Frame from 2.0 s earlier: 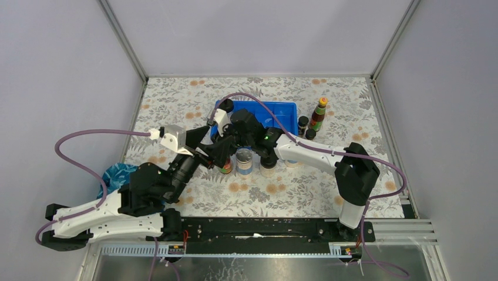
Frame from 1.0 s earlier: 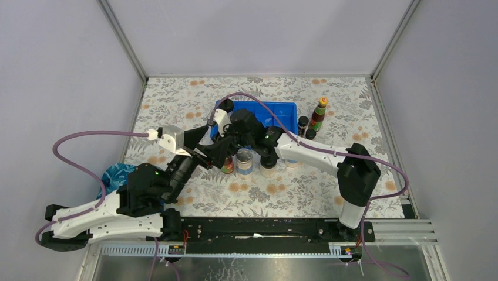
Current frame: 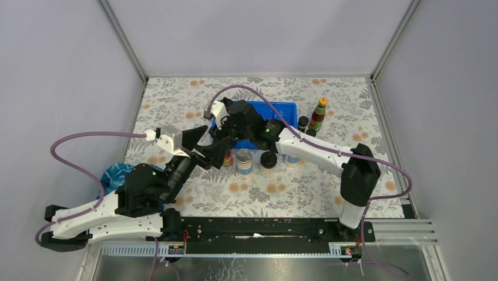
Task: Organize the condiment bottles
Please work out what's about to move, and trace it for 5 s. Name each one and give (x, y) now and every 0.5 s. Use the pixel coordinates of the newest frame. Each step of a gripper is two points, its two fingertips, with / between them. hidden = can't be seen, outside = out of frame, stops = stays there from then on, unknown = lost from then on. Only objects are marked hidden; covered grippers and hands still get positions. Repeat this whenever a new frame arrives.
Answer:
red sauce bottle with yellow cap: (227, 154) (227, 151) (225, 145) (226, 137) (230, 125) (238, 114) (244, 108) stops
left gripper: (208, 126)/(230, 137) (207, 125)/(230, 137) (207, 125)/(229, 137) (206, 125)/(228, 137) (206, 125)/(228, 137) (207, 126)/(229, 137) (209, 126)/(232, 138) (213, 127)/(237, 140) (220, 130)/(242, 143) (222, 130)/(245, 144) (223, 130)/(246, 145)
right gripper: (221, 139)/(230, 144) (220, 135)/(229, 139) (218, 130)/(227, 135) (218, 123)/(228, 128) (223, 113)/(233, 117) (232, 101)/(241, 104) (238, 95)/(247, 97) (241, 92)/(251, 93) stops

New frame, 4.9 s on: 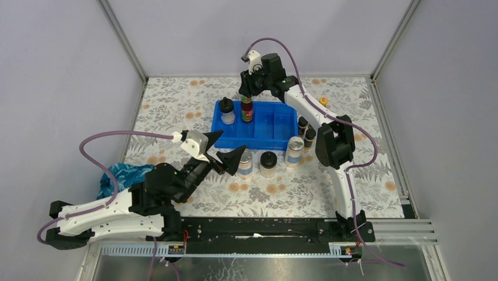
left gripper: (223, 130)/(246, 145) (224, 131)/(247, 146) (225, 131)/(249, 148) (226, 130)/(251, 148) (209, 124)/(259, 142) (218, 125)/(260, 135) (222, 124)/(261, 134) (228, 131)/(265, 139) (228, 132)/(265, 141) (230, 138)/(262, 146) (233, 145)/(258, 152)
right gripper: (241, 94)/(251, 95) (238, 92)/(253, 95) (237, 86)/(254, 91) (244, 75)/(258, 87) (287, 99)/(296, 119) (296, 114)/(303, 134) (299, 116)/(304, 136) stops

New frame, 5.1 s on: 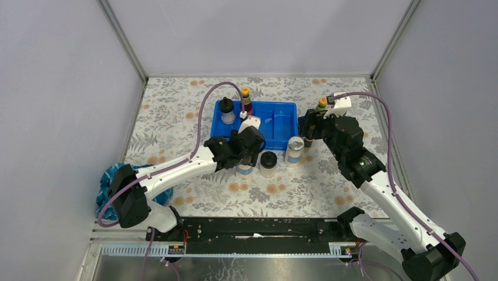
silver-lidded jar with blue label: (244, 161) (246, 159) (250, 146) (256, 130) (262, 112) (266, 106) (267, 105) (265, 107) stops
left gripper: (234, 146)/(257, 153) (235, 142)/(258, 149) (240, 130)/(262, 135) (246, 116)/(268, 121) (252, 102)/(273, 107) (255, 99)/(276, 103) (257, 98)/(276, 102) (255, 100)/(275, 104) (255, 102)/(274, 105) (252, 102)/(276, 106) (248, 101)/(278, 106)

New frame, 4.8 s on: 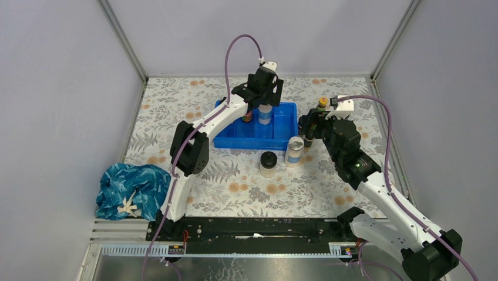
left gripper: (249, 101)/(279, 106) (245, 100)/(277, 106) (243, 107)/(282, 117) (240, 129)/(279, 134) (231, 134)/(271, 137) (225, 133)/(269, 136) (218, 131)/(264, 137) (227, 129)/(259, 144) (233, 130)/(257, 152) (232, 132)/(255, 157) (234, 133)/(255, 160)
right gripper: (302, 117)/(306, 137) (302, 117)/(306, 137) (300, 119)/(310, 136) (303, 114)/(335, 117) (306, 108)/(342, 114) (305, 109)/(327, 124) (284, 125)/(290, 149) (264, 148)/(273, 171) (256, 156)/(268, 177) (254, 154)/(267, 176) (252, 152)/(267, 174)

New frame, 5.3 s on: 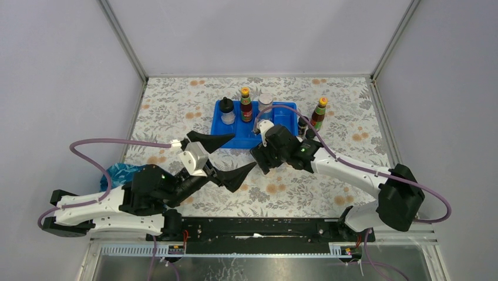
clear jar with black lid: (268, 164) (268, 163) (267, 162) (261, 155) (246, 138) (232, 128) (229, 125) stops
left gripper: (236, 134)/(257, 162) (234, 134)/(256, 162) (232, 134)/(254, 161) (227, 130)/(249, 159) (217, 122)/(238, 154) (207, 118)/(227, 151) (203, 118)/(222, 151) (200, 119)/(219, 152) (205, 121)/(224, 153) (210, 123)/(230, 155) (215, 124)/(236, 157)
right gripper: (252, 151)/(267, 172) (254, 150)/(268, 169) (255, 148)/(270, 165) (252, 141)/(266, 157) (240, 127)/(253, 142) (223, 116)/(237, 132) (218, 115)/(233, 129) (213, 115)/(229, 127) stops

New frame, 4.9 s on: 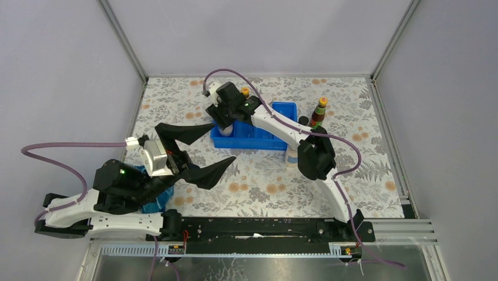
left gripper: (215, 124)/(236, 157) (217, 125)/(239, 157) (219, 125)/(240, 158) (221, 125)/(241, 158) (222, 124)/(242, 158) (234, 128)/(255, 159) (250, 134)/(272, 162) (260, 140)/(282, 167) (258, 141)/(279, 168) (253, 140)/(275, 167) (252, 140)/(274, 165)
right gripper: (215, 117)/(229, 128) (215, 118)/(229, 129) (211, 116)/(230, 128) (207, 111)/(229, 127) (211, 98)/(228, 117) (248, 99)/(273, 104) (287, 107)/(322, 105) (306, 111)/(342, 119) (307, 110)/(342, 120) (307, 110)/(340, 119) (308, 110)/(338, 119)

